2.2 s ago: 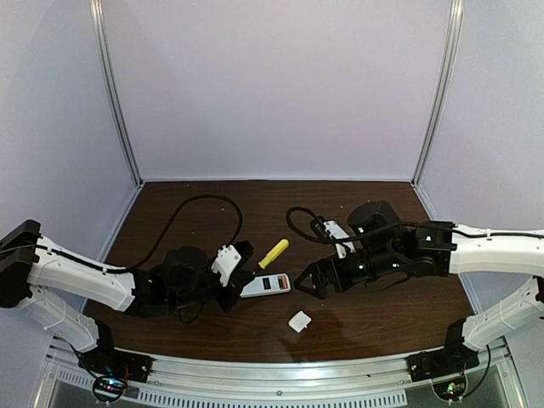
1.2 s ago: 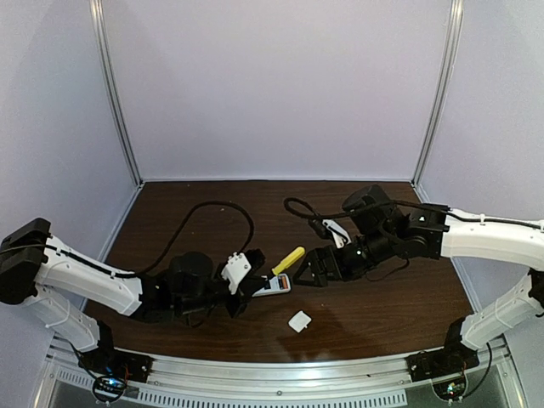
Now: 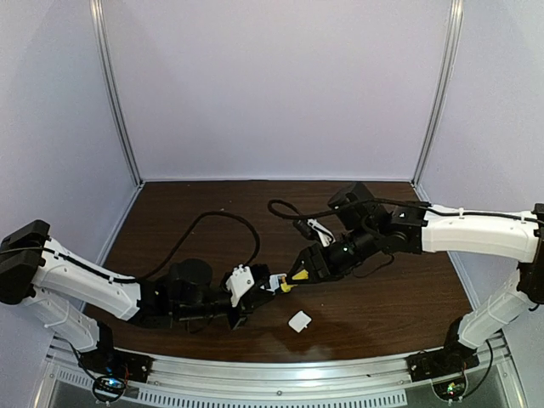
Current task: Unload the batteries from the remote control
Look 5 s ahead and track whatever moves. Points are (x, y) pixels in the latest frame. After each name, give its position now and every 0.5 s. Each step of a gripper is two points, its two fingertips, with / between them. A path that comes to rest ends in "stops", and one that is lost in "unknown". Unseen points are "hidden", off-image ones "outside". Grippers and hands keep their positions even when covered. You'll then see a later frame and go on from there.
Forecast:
yellow-handled screwdriver: (290, 284) (291, 286) (291, 285) (291, 285) (291, 288) (292, 289) (306, 280) (324, 282) (335, 287) (341, 284) (342, 283)
left gripper: (273, 292)/(275, 296) (274, 293)/(275, 297) (274, 293)/(275, 297) (274, 293)/(275, 297) (271, 290)/(276, 300) (265, 277)/(280, 307) (259, 266)/(276, 297) (245, 258)/(262, 290) (241, 266)/(251, 298) (244, 270)/(252, 300) (251, 267)/(257, 296)
right gripper: (286, 276)/(289, 283) (286, 278)/(289, 285) (286, 279)/(290, 285) (287, 280)/(291, 286) (288, 283)/(291, 289) (289, 285)/(292, 291) (302, 277)/(306, 284) (320, 280)/(324, 288) (332, 284)/(334, 291) (339, 281)/(341, 289) (341, 280)/(342, 287)

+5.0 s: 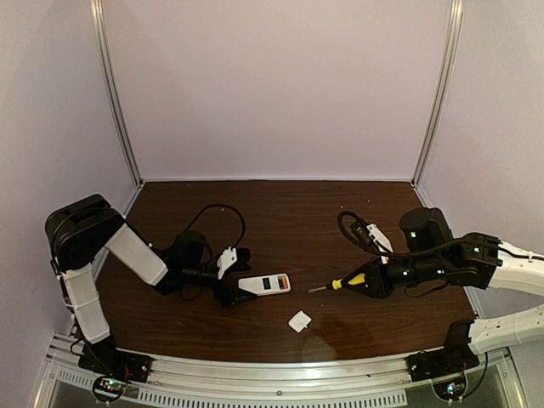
yellow-handled screwdriver: (343, 283) (344, 282) (345, 282) (347, 282) (350, 278) (350, 270) (343, 260) (340, 262) (328, 269) (315, 275) (304, 279)
white remote control: (264, 285) (264, 285) (265, 285) (265, 285) (272, 287) (269, 285) (267, 292) (272, 293) (269, 298) stops
orange battery: (284, 282) (284, 282) (284, 282) (285, 282) (292, 284) (290, 281) (288, 287) (294, 290) (290, 296) (286, 297) (285, 296)
left gripper: (252, 267)/(258, 296) (256, 272)/(259, 297) (260, 274)/(262, 297) (263, 275)/(265, 295) (270, 275)/(273, 298) (268, 274)/(271, 297) (264, 283)/(267, 302) (270, 286)/(270, 302) (269, 292)/(268, 304) stops
right gripper: (341, 280)/(343, 287) (342, 279)/(344, 287) (344, 279)/(346, 286) (346, 279)/(348, 286) (348, 275)/(350, 283) (348, 266)/(350, 274) (342, 256)/(343, 264) (338, 259)/(341, 266) (327, 266)/(330, 273) (314, 272)/(318, 279) (304, 277)/(308, 283)

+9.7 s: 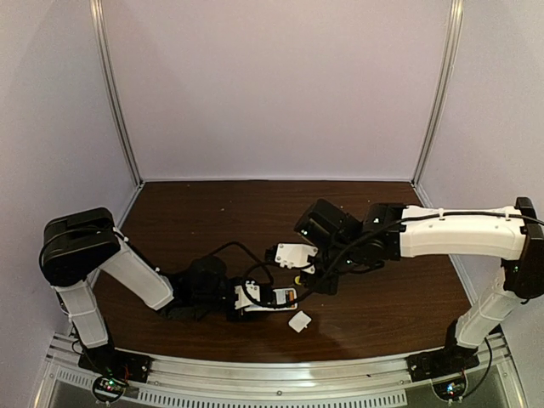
yellow-handled screwdriver: (302, 276) (300, 280) (300, 280) (301, 280) (299, 279) (295, 278) (291, 278) (288, 277) (287, 275) (286, 273) (286, 271)
white remote control: (270, 300) (270, 300) (270, 300) (269, 300) (269, 299) (266, 299) (262, 300) (259, 299) (258, 298) (256, 296) (255, 295)
orange battery: (292, 298) (292, 298) (291, 298) (291, 298) (290, 298) (287, 297) (283, 296) (280, 295) (278, 293) (276, 291) (274, 289)
left gripper: (273, 296)/(271, 306) (273, 296)/(271, 306) (273, 296)/(271, 306) (273, 296)/(270, 306) (272, 295)/(270, 305) (270, 295)/(267, 305) (266, 295)/(263, 306) (263, 295)/(260, 305) (262, 295)/(259, 304) stops
right gripper: (300, 275)/(305, 281) (298, 278)/(303, 285) (299, 278)/(304, 285) (299, 279)/(304, 286) (297, 278)/(302, 284) (293, 277)/(298, 283) (289, 276)/(294, 283) (286, 275)/(291, 282) (284, 273)/(290, 280) (283, 271)/(289, 278) (283, 268)/(288, 275)

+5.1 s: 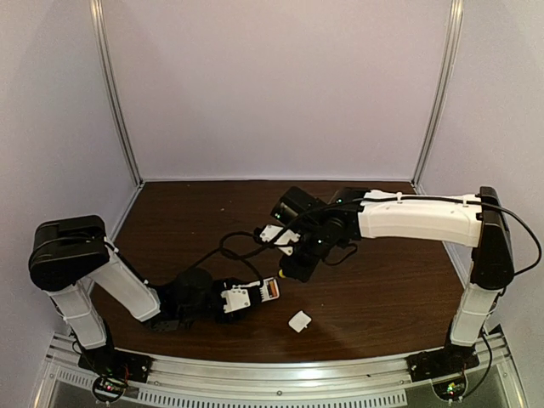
yellow-handled screwdriver: (286, 270) (286, 269) (287, 269) (289, 271) (290, 273) (292, 276) (295, 278) (302, 286) (309, 293) (318, 281) (323, 276)
white remote control: (254, 294) (253, 293) (252, 292) (252, 292) (253, 293) (253, 294) (255, 293) (255, 289) (255, 285) (265, 288) (271, 290)
orange battery: (274, 288) (272, 287) (271, 286) (271, 286) (271, 287) (272, 288) (276, 288) (288, 296) (301, 303) stops
left gripper: (259, 292)/(257, 301) (258, 292)/(256, 300) (258, 291)/(255, 299) (258, 291)/(255, 299) (259, 292)/(255, 299) (259, 293)/(256, 301) (261, 293)/(257, 301) (260, 289)/(257, 297) (260, 286)/(258, 294) (269, 283)/(267, 295) (273, 281)/(272, 298)
right gripper: (283, 268)/(288, 275) (284, 266)/(288, 273) (285, 267)/(289, 274) (287, 269)/(290, 276) (288, 271)/(292, 278) (290, 274)/(293, 280) (293, 275)/(296, 282) (301, 283)/(303, 291) (308, 289)/(310, 297) (320, 277)/(319, 285) (326, 272)/(322, 281)

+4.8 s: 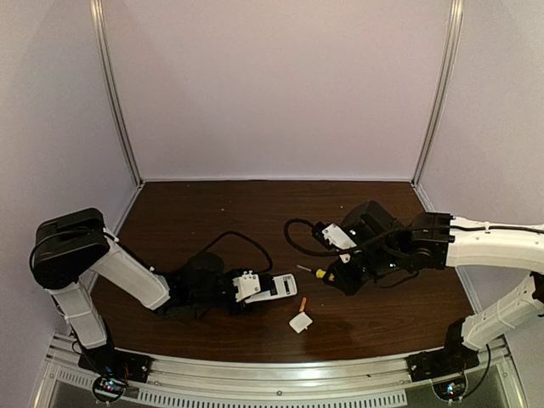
yellow-handled screwdriver: (324, 275) (322, 276) (319, 277) (317, 278) (318, 279) (315, 292) (302, 310) (295, 314) (290, 316) (287, 308) (284, 301)
left gripper: (274, 282)/(272, 295) (273, 281)/(272, 300) (273, 281)/(272, 303) (272, 281)/(270, 306) (251, 279)/(255, 309) (237, 281)/(246, 310) (258, 286)/(263, 318) (274, 301)/(275, 317) (282, 313)/(281, 318) (285, 307)/(285, 311) (285, 299)/(286, 303)
right gripper: (327, 271)/(324, 280) (325, 273)/(321, 282) (322, 274)/(318, 282) (320, 275)/(316, 283) (321, 276)/(317, 285) (319, 288)/(315, 297) (306, 307)/(303, 315) (299, 310)/(296, 319) (295, 312)/(292, 323) (292, 300)/(287, 319) (288, 292)/(282, 311)

